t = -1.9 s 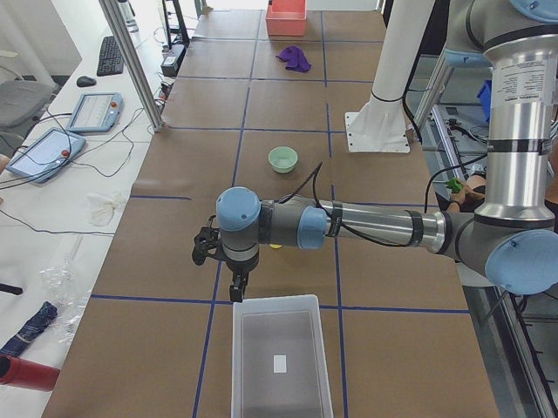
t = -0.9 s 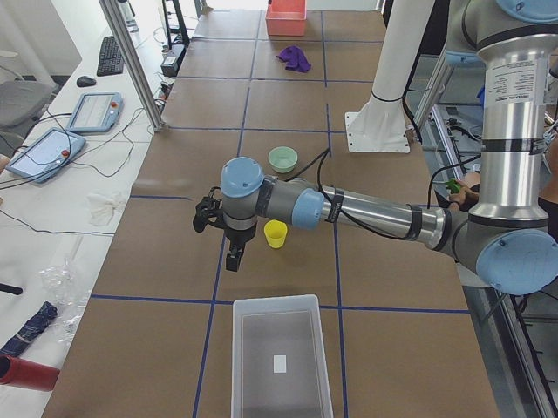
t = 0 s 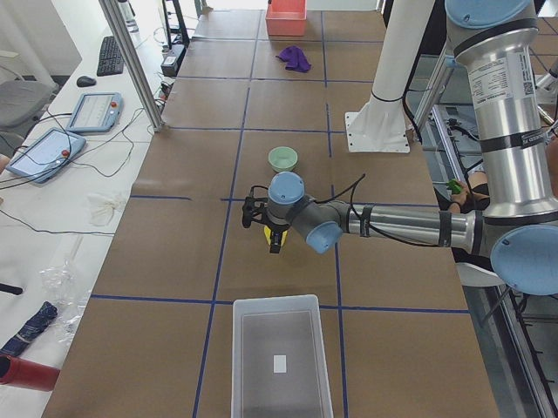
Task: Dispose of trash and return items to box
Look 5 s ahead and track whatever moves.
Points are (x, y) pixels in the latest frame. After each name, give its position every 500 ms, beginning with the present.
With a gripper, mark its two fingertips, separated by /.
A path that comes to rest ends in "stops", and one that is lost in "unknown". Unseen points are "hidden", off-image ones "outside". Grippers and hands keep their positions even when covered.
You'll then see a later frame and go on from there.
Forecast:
yellow cup: (276, 233) (276, 233) (276, 233) (276, 233) (276, 233) (276, 230) (277, 225) (277, 216) (272, 209) (260, 213) (250, 233)
robot's left gripper: (273, 248)/(276, 223) (271, 249)/(274, 225) (273, 251)/(276, 229) (273, 251)/(276, 233) (275, 247)/(276, 239) (276, 246)/(277, 238) (277, 239)/(277, 239) (275, 223)/(276, 222) (273, 216)/(273, 215) (255, 218)/(255, 218) (241, 239)/(241, 238)
robot's right gripper: (270, 6)/(272, 1) (270, 6)/(272, 1) (270, 6)/(272, 1) (271, 6)/(272, 1) (271, 6)/(272, 1) (271, 6)/(272, 1) (270, 5)/(271, 0) (269, 6)/(270, 1) (273, 20)/(274, 15) (280, 35)/(283, 31) (290, 47)/(293, 41)

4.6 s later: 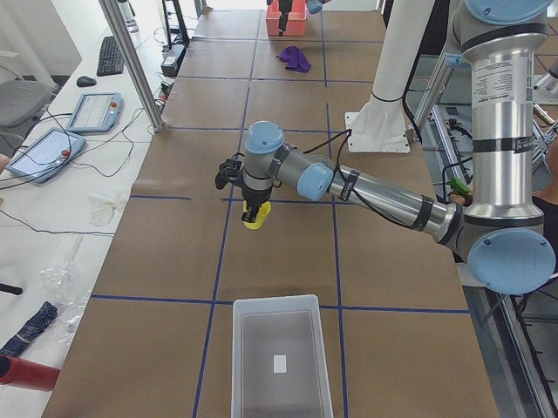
yellow cup: (257, 214) (248, 239) (238, 263) (243, 287) (256, 312) (268, 337) hidden hidden hidden (283, 331) (283, 331)
purple cloth: (294, 58) (294, 58) (294, 58) (293, 54) (293, 47) (292, 40) (288, 26) (284, 10) (283, 3) stops
robot's left gripper: (251, 222)/(251, 221) (238, 246)/(238, 245) (228, 271)/(228, 270) (230, 295)/(230, 294) (239, 326)/(239, 325) (257, 349)/(257, 347) (274, 342)/(274, 341) (280, 336)/(281, 335) (276, 343)/(281, 329) (255, 323)/(270, 295) (240, 280)/(251, 251)
robot's right gripper: (282, 38)/(285, 33) (293, 49)/(296, 43) (299, 57)/(302, 50) (300, 57)/(302, 52) (299, 51)/(299, 50) (295, 35)/(295, 35) (288, 12)/(288, 11) outside outside outside outside

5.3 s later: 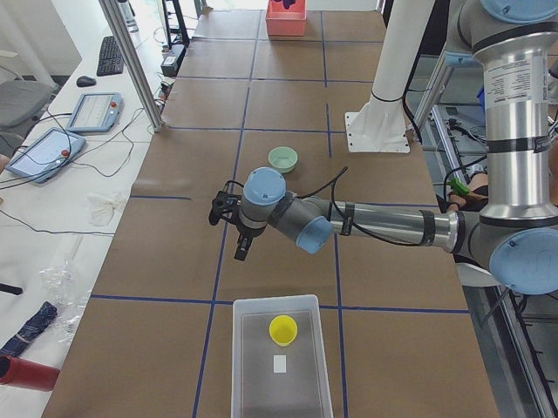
pale green bowl: (282, 159) hidden hidden hidden (282, 159) (282, 159) (280, 158) (274, 153) (267, 149) (257, 165) (245, 196)
purple cloth: (287, 1) (286, 9) (286, 16) stops
robot's left gripper: (240, 256)/(249, 228) (251, 222)/(257, 197) (264, 189)/(265, 167) (276, 180)/(274, 159) (283, 179)/(281, 161) (285, 180)/(283, 163) (284, 177)/(284, 172) (284, 168)/(284, 167) (273, 159)/(273, 158) (255, 172)/(256, 171) (234, 196)/(234, 196)
robot's right gripper: outside outside outside outside (281, 4)/outside (280, 7)/(281, 1) stops

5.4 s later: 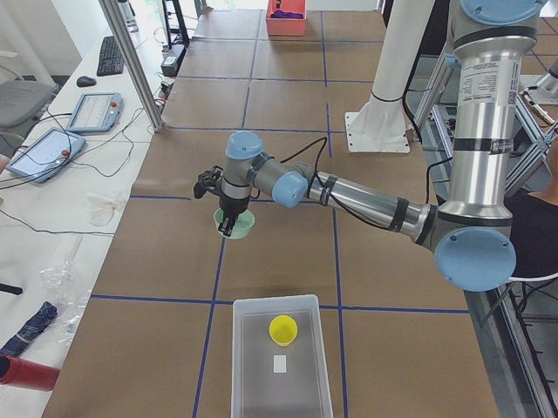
pale green bowl: (235, 222) (252, 289) (267, 353) (274, 378) (277, 391) stops
robot's left gripper: (227, 234)/(227, 233) (227, 317)/(228, 316) (258, 371)/(259, 370) (269, 387)/(271, 383) (254, 393)/(270, 362) (228, 353)/(244, 321) (223, 308)/(234, 277) (232, 301)/(239, 270) stops

